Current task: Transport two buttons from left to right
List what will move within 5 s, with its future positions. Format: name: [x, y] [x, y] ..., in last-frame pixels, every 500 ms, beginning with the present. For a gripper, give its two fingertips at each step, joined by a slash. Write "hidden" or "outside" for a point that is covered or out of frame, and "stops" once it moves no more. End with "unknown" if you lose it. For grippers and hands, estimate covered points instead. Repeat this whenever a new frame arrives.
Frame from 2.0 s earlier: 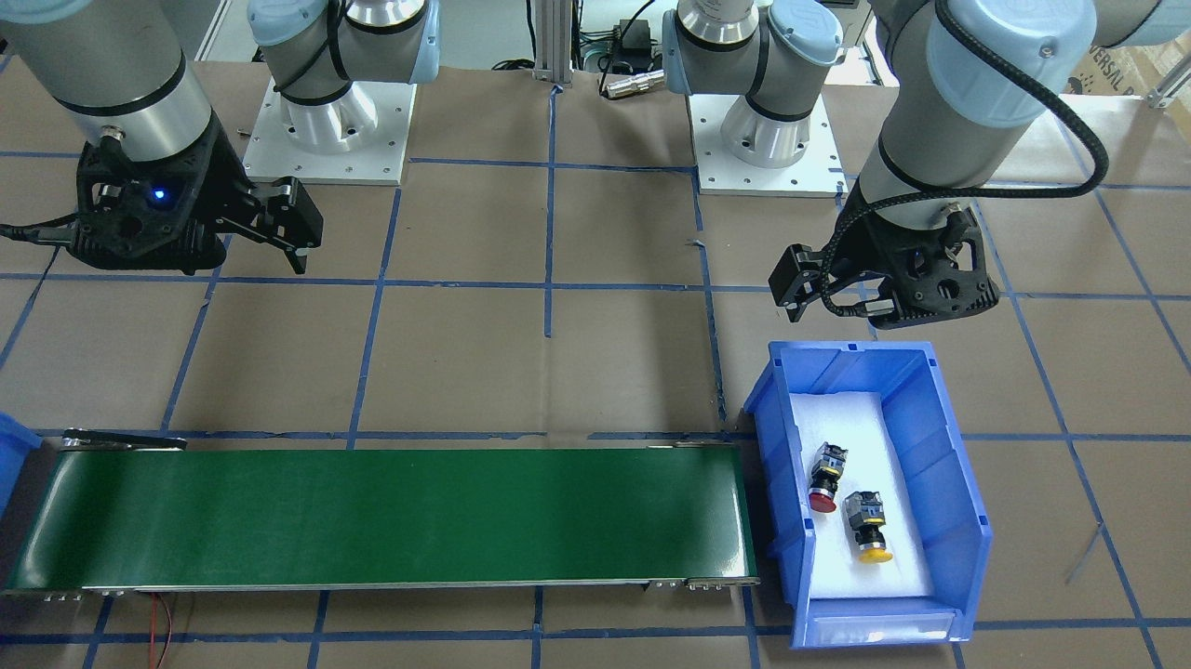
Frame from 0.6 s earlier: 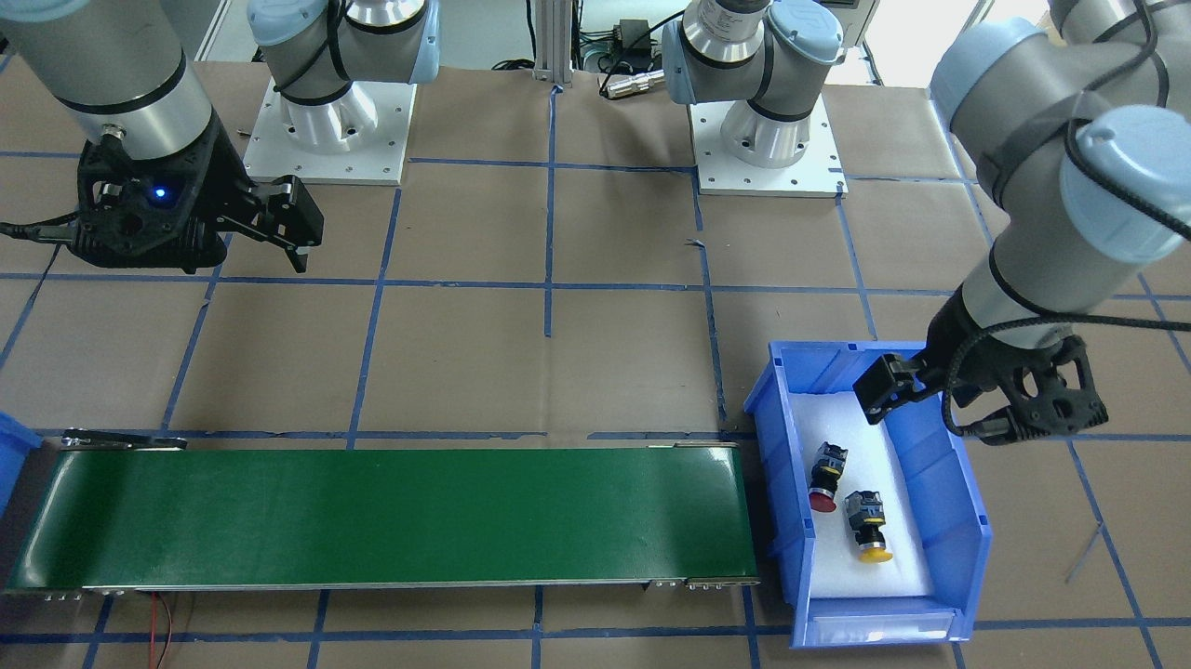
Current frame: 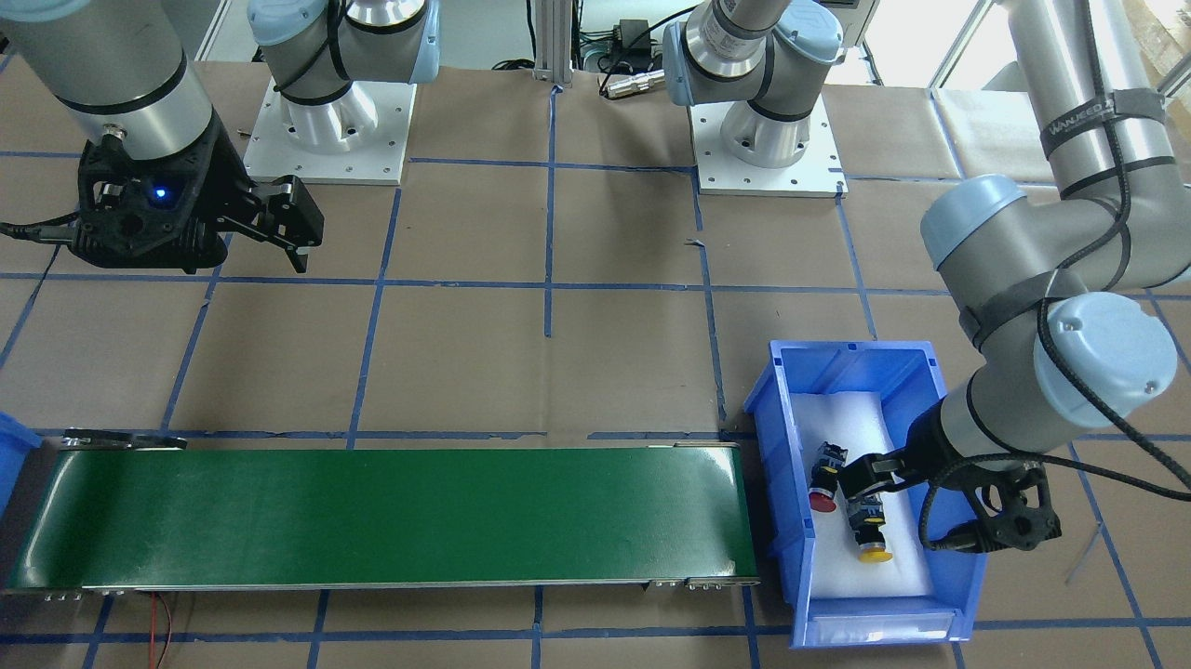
yellow push button: [867, 526] [867, 526] [867, 526] [867, 526] [867, 526] [869, 529] [880, 553] [892, 576] stops
robot's left gripper: [926, 477]/[852, 491] [918, 505]/[846, 517] [913, 532]/[851, 539] [910, 532]/[851, 537] [898, 532]/[844, 536] [885, 536]/[856, 538] [913, 533]/[885, 536] [947, 487]/[915, 492] [952, 542]/[893, 552] [954, 592]/[881, 605] [949, 598]/[879, 611]

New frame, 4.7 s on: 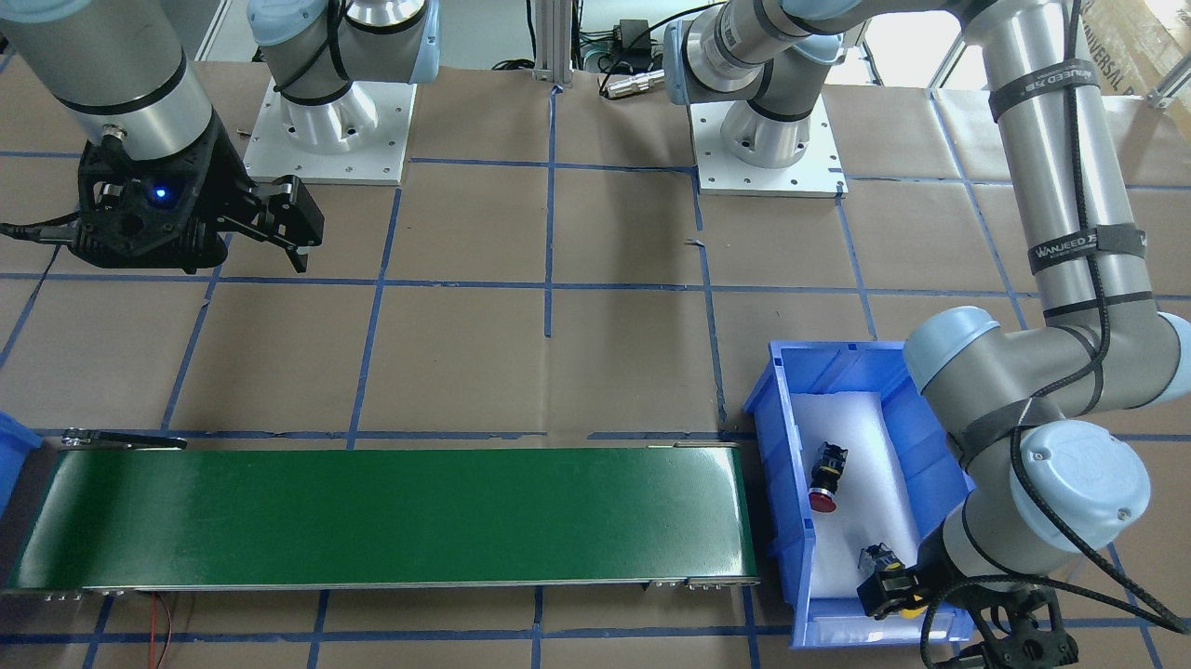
yellow push button: [893, 580] [897, 579] [900, 579] [903, 570] [910, 515] [799, 506] [689, 497] [642, 509] [622, 529] [607, 535] [595, 535]
robot's left gripper: [951, 596]/[879, 609] [948, 600]/[878, 612] [934, 600]/[882, 609] [941, 595]/[906, 601] [949, 537]/[912, 546] [859, 492]/[821, 505] [699, 500]/[663, 514] [670, 495]/[633, 509] [735, 492]/[654, 523] [923, 518]/[835, 530] [949, 490]/[864, 489]

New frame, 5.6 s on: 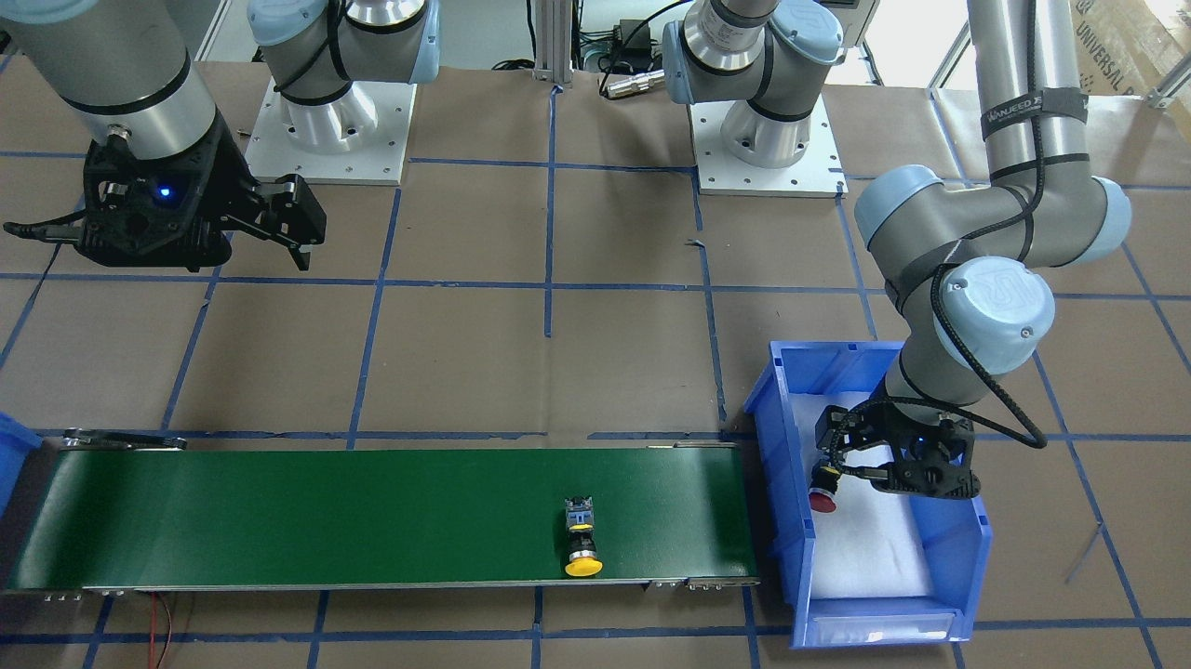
yellow push button: [581, 535] [568, 535] [555, 535] [542, 535] [530, 535] [517, 535] [505, 536] [471, 536] [303, 526] [135, 517] hidden
red push button: [826, 478] [823, 477] [820, 476] [819, 476] [819, 476] [819, 476] [819, 476] [822, 475] [844, 473] [865, 471] [841, 473]
robot's left gripper: [908, 461]/[835, 455] [880, 459]/[816, 452] [868, 462]/[808, 453] [883, 473]/[821, 465] [892, 480]/[833, 471] [871, 481]/[812, 471] [857, 480]/[806, 471] [851, 480]/[806, 472] [846, 480]/[811, 473] [874, 479]/[848, 477] [914, 449]/[886, 451]
robot's right gripper: [301, 264]/[201, 266] [305, 263]/[205, 264] [356, 293]/[258, 297] [450, 390]/[360, 389] [498, 466]/[414, 459] [540, 504]/[461, 497] [539, 510]/[463, 503] [515, 515]/[478, 512] [448, 525]/[419, 525] [230, 506]/[197, 508] outside

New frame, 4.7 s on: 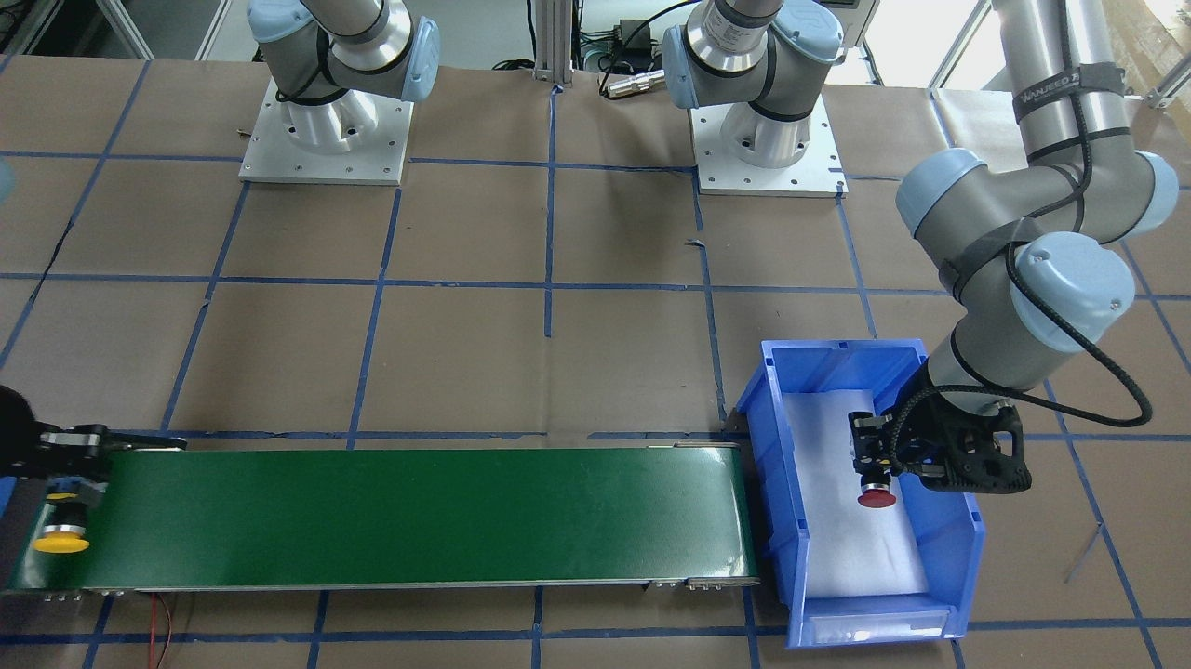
red push button: [875, 470] [816, 476] [757, 482] [709, 486] [683, 486] [678, 485] [666, 485] [655, 485] [644, 485] [634, 485] [623, 486]
robot's left gripper: [889, 467]/[863, 467] [913, 440]/[885, 444] [785, 448]/[757, 457] [716, 470]/[688, 481] [762, 472]/[688, 498] [878, 451]/[795, 473] [999, 338]/[900, 351] [972, 281]/[878, 287] [946, 293]/[857, 297] [930, 308]/[843, 310] [921, 314]/[834, 312]
robot's right gripper: [108, 477]/[72, 479] outside outside outside outside outside outside outside outside outside outside

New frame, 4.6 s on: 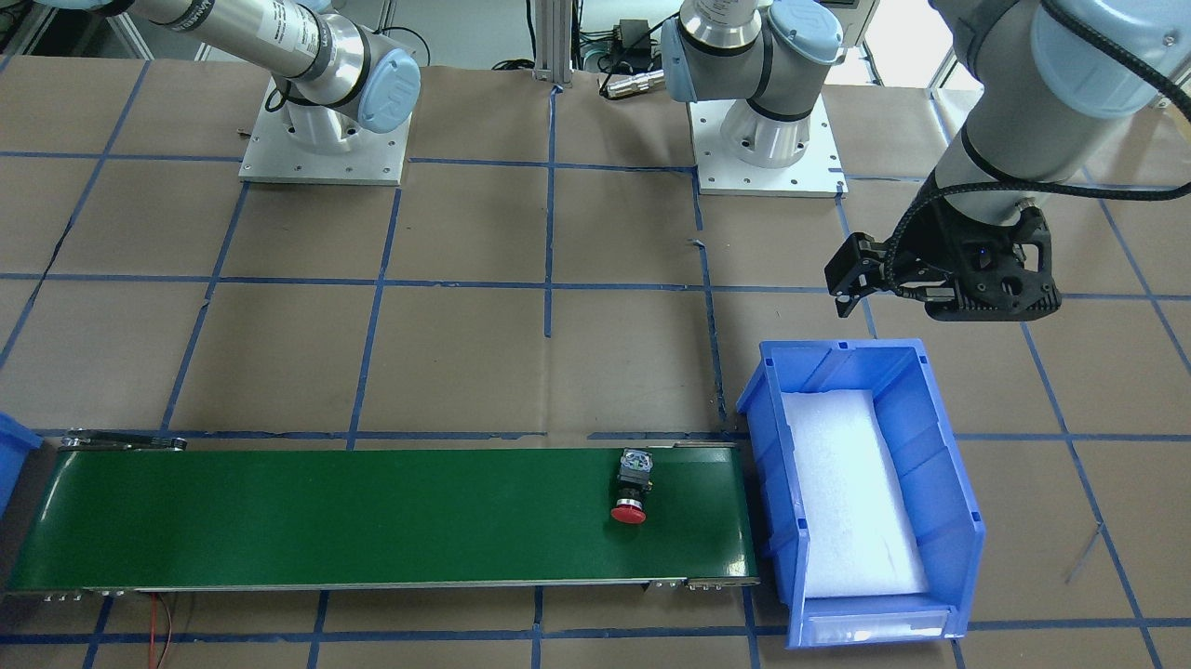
red push button: [633, 485] [622, 486] [611, 486] [599, 487] [588, 487] [578, 487] [567, 487] [555, 487] [544, 487] [534, 487] [523, 487]
robot's right gripper: outside outside outside outside [130, 476]/[10, 497] [215, 486]/[102, 495] [223, 476]/[113, 485] [273, 413]/[172, 419] [346, 422]/[253, 422] [366, 427]/[278, 418] [419, 423]/[332, 413]

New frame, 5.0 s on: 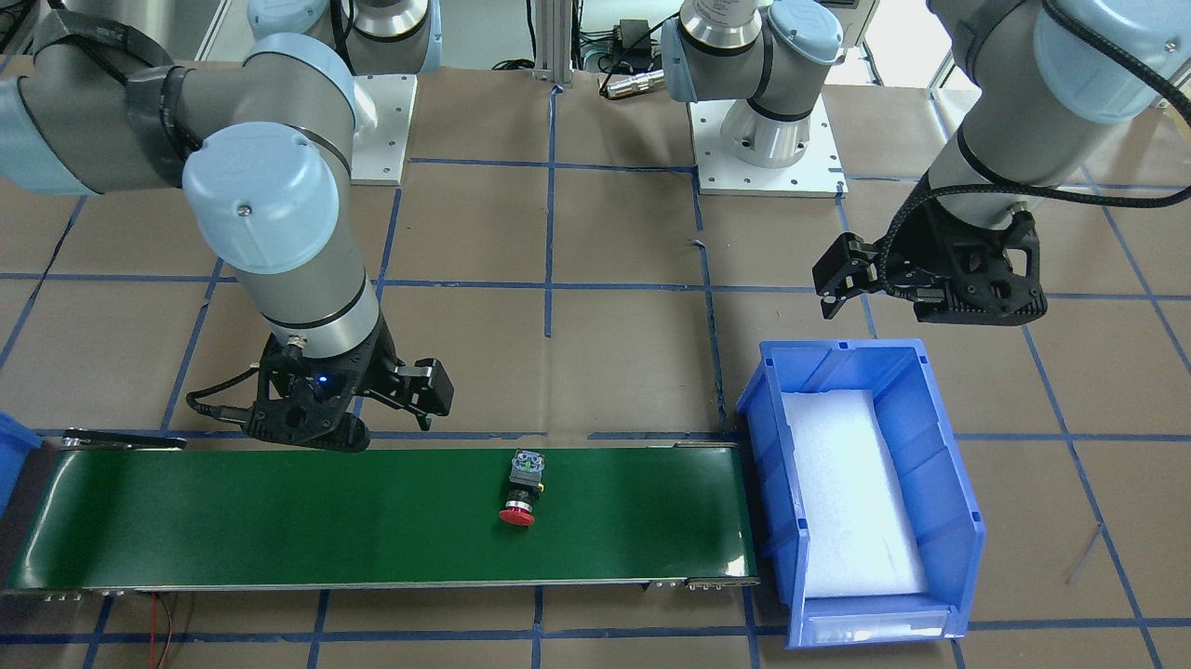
red push button: [523, 487] [512, 487] [502, 487] [492, 487] [482, 488] [473, 489] [466, 491] [459, 492] [423, 498] [374, 507] hidden
robot's right gripper: [419, 423]/[332, 413] [450, 445]/[368, 428] [465, 476]/[388, 456] [488, 488]/[414, 465] [494, 493]/[420, 471] [495, 494]/[422, 472] [492, 497]/[425, 477] [480, 494]/[432, 480] [465, 491]/[433, 483] [374, 504]/[338, 498] [194, 490]/[152, 488]

